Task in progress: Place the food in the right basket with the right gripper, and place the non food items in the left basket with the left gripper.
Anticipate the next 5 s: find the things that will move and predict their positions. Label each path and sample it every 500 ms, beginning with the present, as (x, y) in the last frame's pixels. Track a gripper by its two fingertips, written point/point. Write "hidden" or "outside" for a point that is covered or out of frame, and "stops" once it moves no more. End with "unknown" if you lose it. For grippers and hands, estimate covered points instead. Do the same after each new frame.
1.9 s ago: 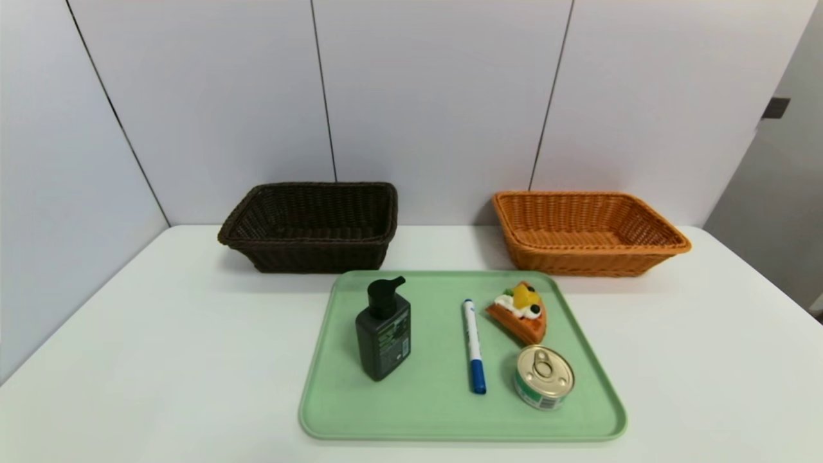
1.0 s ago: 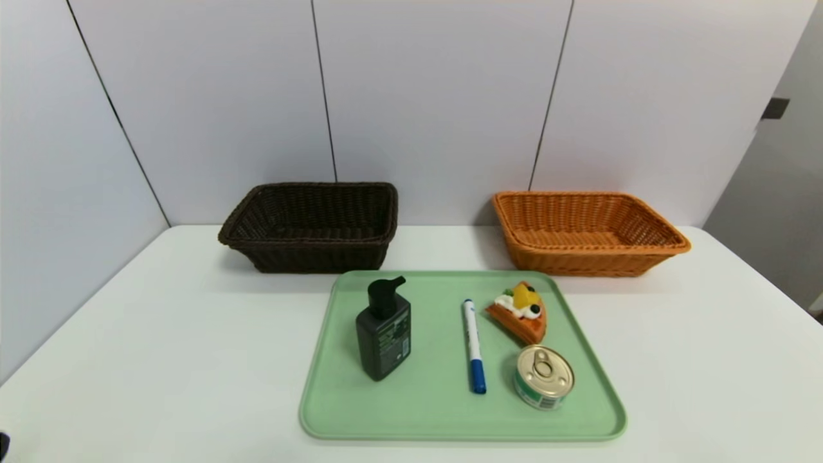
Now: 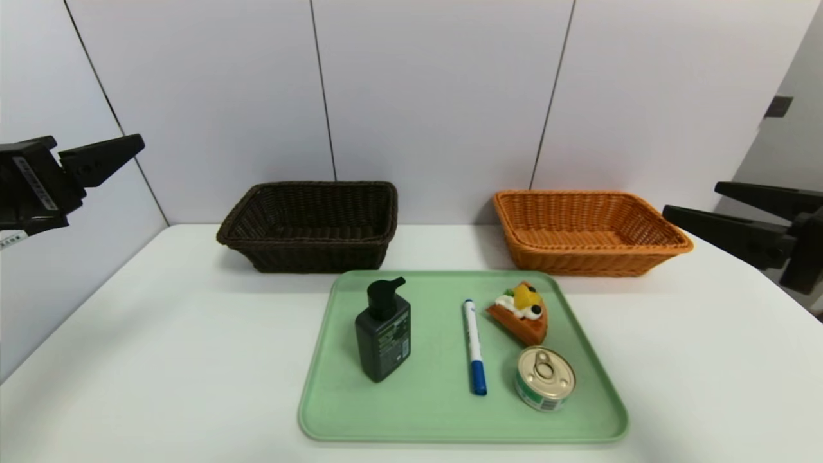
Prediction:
robot's left gripper: (59, 148)/(139, 143) (74, 158)/(155, 155) (87, 168)/(166, 166) (113, 192)/(188, 193) (142, 238)/(212, 241) (143, 250)/(212, 253) (142, 251)/(212, 254) stops
robot's right gripper: (670, 214)/(718, 191) (646, 188)/(724, 183) (604, 204)/(672, 194) (604, 319)/(660, 291) (571, 369)/(626, 332) (538, 380)/(592, 345) (519, 388)/(571, 355) (522, 398)/(574, 364) (513, 395)/(564, 360) (519, 403)/(570, 367) (520, 400)/(571, 363)

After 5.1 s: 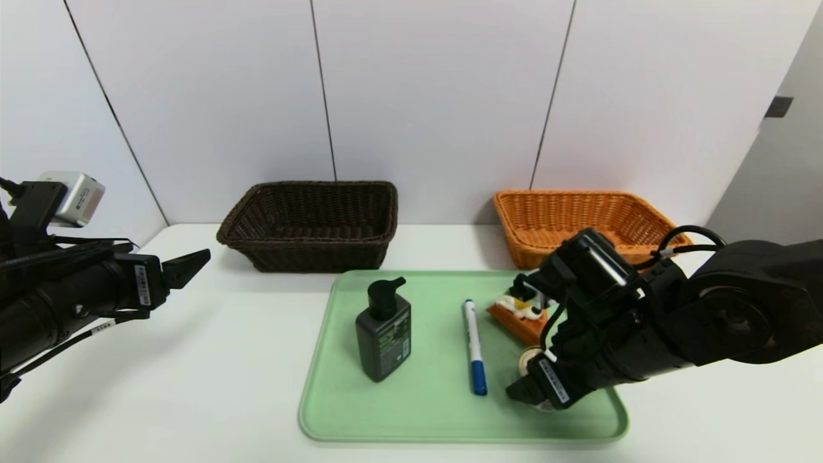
small tin can: (544, 378) (544, 378) (555, 382) (604, 397) (595, 392) (586, 386) (580, 382) stops
robot's left gripper: (135, 251)/(206, 254) (135, 251)/(206, 254) (136, 252)/(207, 255) (137, 256)/(207, 258) (137, 256)/(207, 258) (136, 258)/(207, 260) (135, 261)/(206, 263) (135, 263)/(205, 265) (135, 265)/(206, 268) stops
robot's right gripper: (516, 395)/(567, 359) (521, 395)/(557, 369) (525, 396)/(558, 371) (530, 347)/(551, 331) (545, 303)/(546, 303) (552, 340)/(578, 323) (565, 369)/(611, 336) (567, 386)/(619, 347) (555, 383)/(608, 342) (552, 400)/(603, 355) (552, 410)/(604, 366)

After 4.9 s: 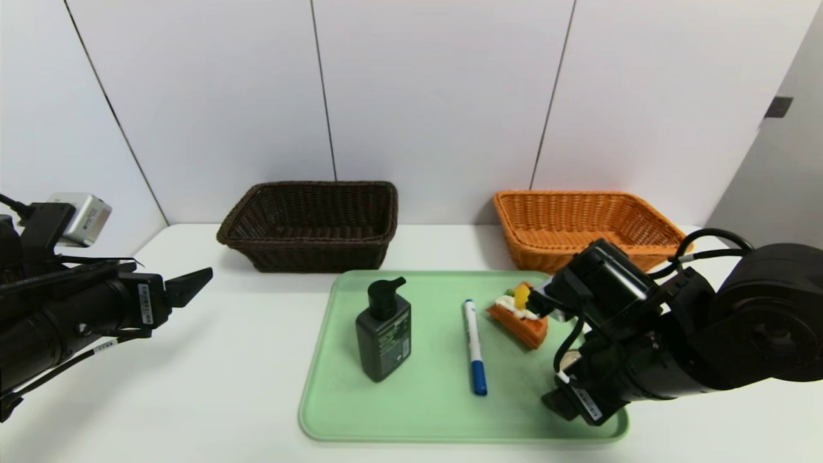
small tin can: (580, 382) (580, 382) (580, 383) (576, 325) (581, 249) (605, 178) (610, 193) (614, 209) (615, 218) (612, 224) (608, 229)
robot's right gripper: (553, 407)/(604, 362) (556, 407)/(595, 377) (559, 405)/(594, 377) (550, 350)/(587, 328) (561, 253)/(601, 240) (591, 180)/(629, 171) (591, 192)/(624, 184) (598, 213)/(631, 206) (600, 222)/(632, 215) (599, 226)/(631, 219) (596, 230)/(636, 222)

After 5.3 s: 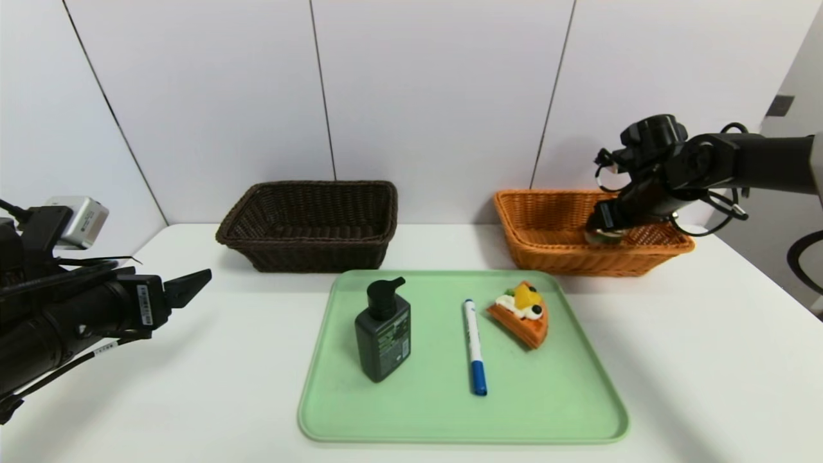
toy fruit waffle slice: (521, 316) (521, 316) (521, 316) (521, 316) (521, 316) (521, 316) (522, 316) (527, 307) (543, 249) (568, 180) (575, 203)
robot's left gripper: (138, 274)/(208, 274) (129, 274)/(200, 272) (126, 273)/(197, 271) (122, 269)/(194, 267) (118, 270)/(191, 268) (117, 270)/(190, 267) (117, 270)/(190, 267) (117, 269)/(190, 266) (119, 270)/(191, 268) (118, 277)/(191, 275) (117, 277)/(190, 276)
robot's right gripper: (594, 229)/(638, 220) (556, 187)/(607, 174) (484, 224)/(546, 209) (501, 290)/(568, 280) (506, 315)/(571, 308) (501, 314)/(563, 308) (498, 314)/(554, 308) (515, 313)/(544, 310) (521, 244)/(549, 237) (568, 184)/(596, 178) (567, 207)/(592, 203)

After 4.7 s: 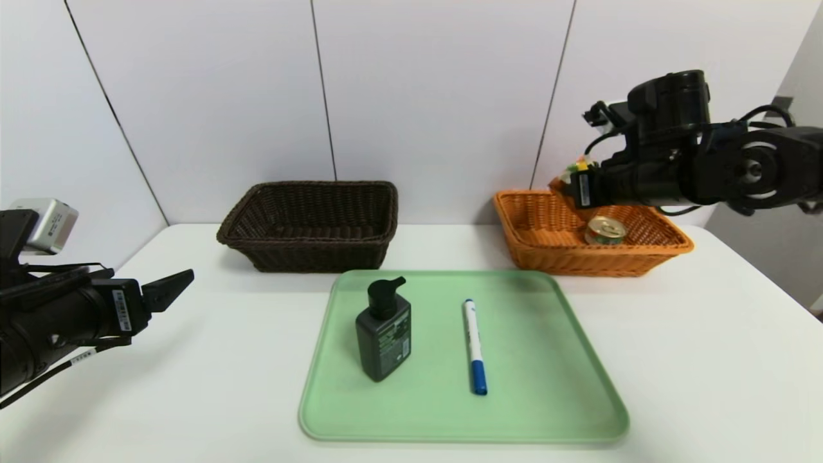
toy fruit waffle slice: (575, 184) (575, 212) (575, 226) stops
robot's left gripper: (117, 277)/(190, 275) (117, 278)/(190, 276) (117, 277)/(190, 275) (116, 277)/(189, 274) (118, 275)/(191, 273) (122, 274)/(193, 273) (141, 260)/(211, 259) (240, 227)/(309, 229) (273, 245)/(340, 260) (302, 302)/(369, 336) (325, 314)/(390, 347)
robot's right gripper: (573, 189)/(600, 184) (564, 217)/(588, 212) (556, 222)/(594, 215) (554, 217)/(601, 208) (588, 155)/(649, 146) (663, 190)/(741, 179) (690, 248)/(773, 236) (699, 279)/(783, 266) (703, 283)/(787, 269) (702, 288)/(786, 274) (699, 290)/(783, 276)

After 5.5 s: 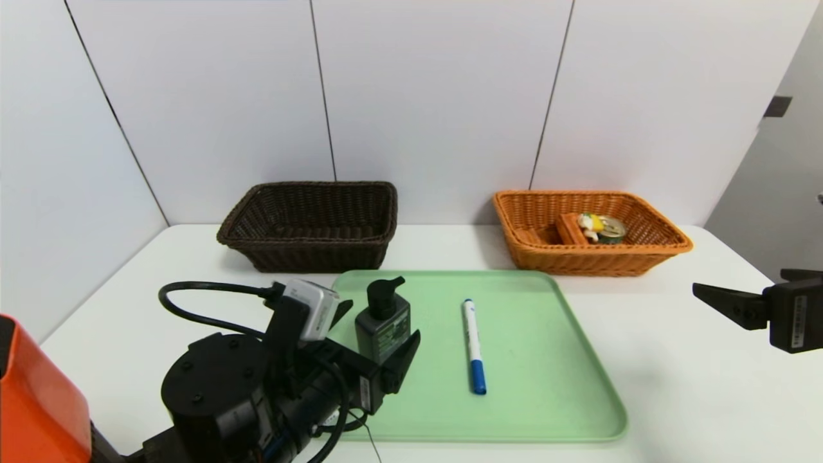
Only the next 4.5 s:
black pump bottle: (383, 331) (383, 331) (383, 329) (382, 312) (372, 252) (333, 227) (293, 202) (278, 194) (283, 208) (280, 219)
robot's left gripper: (353, 308)/(417, 336) (364, 307)/(426, 330) (376, 311)/(412, 325) (381, 303)/(403, 311) (368, 215)/(393, 221) (284, 138)/(305, 138) (259, 165)/(278, 167) (278, 183)/(295, 185) (282, 197)/(299, 199) (271, 186)/(307, 190)
robot's right gripper: (699, 290)/(783, 276) (699, 290)/(783, 276) (699, 295)/(783, 281) (699, 297)/(783, 284) (698, 302)/(781, 289) (699, 305)/(782, 291) (700, 308)/(783, 294) (699, 316)/(782, 304) stops

